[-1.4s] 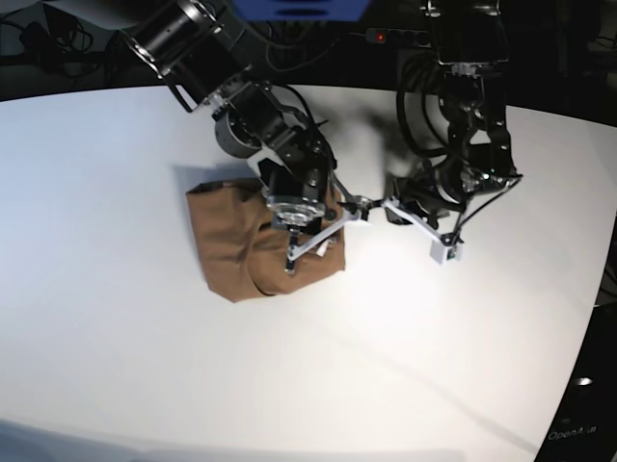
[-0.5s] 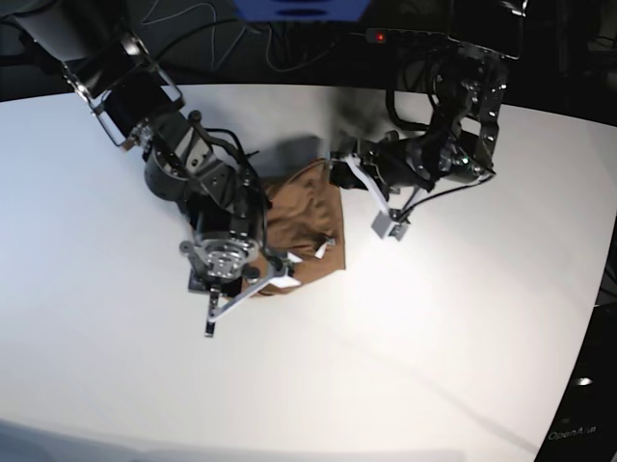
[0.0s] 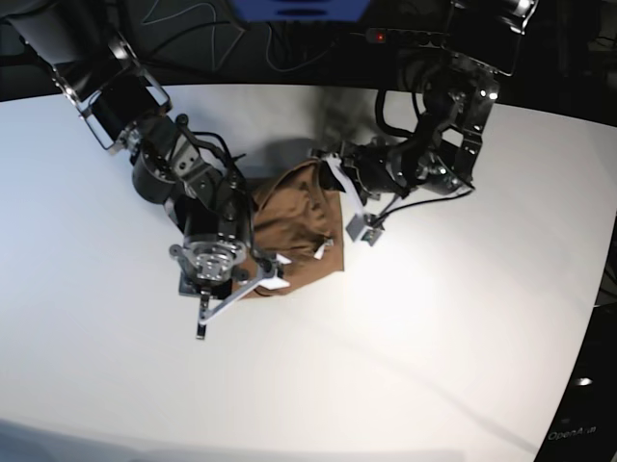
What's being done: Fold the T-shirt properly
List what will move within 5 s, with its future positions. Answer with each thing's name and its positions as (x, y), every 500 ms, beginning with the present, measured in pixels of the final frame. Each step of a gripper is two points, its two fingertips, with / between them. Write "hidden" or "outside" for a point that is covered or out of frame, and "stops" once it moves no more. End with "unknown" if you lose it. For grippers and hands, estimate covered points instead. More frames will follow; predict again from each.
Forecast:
brown T-shirt: (267, 236) (263, 245) (259, 254) (255, 264) (255, 264) (239, 272) (239, 272) (235, 272) (235, 272) (224, 277) (212, 287)
robot's left gripper: (325, 179)/(323, 178) (329, 211)/(327, 211) (344, 262)/(342, 262) (336, 238)/(334, 238) (332, 225)/(330, 225) (305, 245)/(304, 245) (352, 272)/(350, 273) (370, 239)/(368, 238) (303, 215)/(302, 214) (295, 264)/(293, 264) (276, 303)/(274, 303)
robot's right gripper: (207, 282)/(206, 283) (197, 282)/(197, 284) (177, 283)/(176, 284) (178, 242)/(178, 243) (181, 227)/(181, 228) (221, 194)/(221, 195) (237, 201)/(237, 202) (185, 231)/(185, 232) (161, 241)/(161, 242) (126, 247)/(125, 248) (99, 227)/(98, 227)

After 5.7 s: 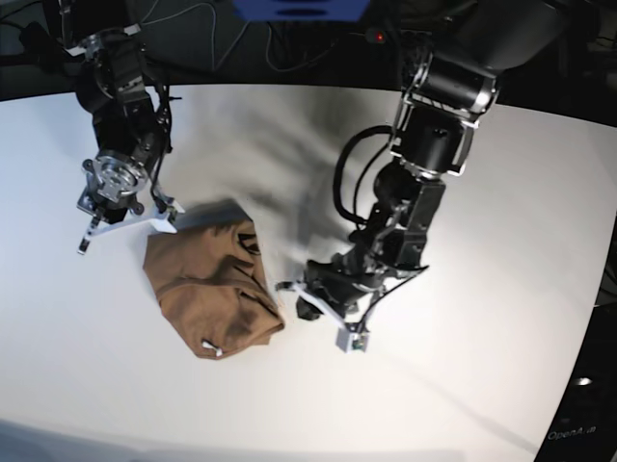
brown T-shirt: (212, 287) (212, 287) (212, 287) (223, 288) (233, 289) stops
robot's left gripper: (300, 312)/(298, 311) (337, 253)/(335, 253) (384, 190)/(382, 190) (420, 177)/(418, 177) (420, 186)/(418, 185) (419, 187)/(417, 186) (442, 166)/(440, 165) (450, 91)/(448, 90) (451, 18)/(449, 17) outside outside
robot's right gripper: (104, 209)/(104, 210) (96, 232)/(96, 233) (124, 244)/(123, 244) (129, 253)/(128, 254) (188, 259)/(187, 260) (139, 228)/(138, 229) (70, 175)/(69, 176) (16, 99)/(15, 99) (27, 27)/(27, 27) outside outside

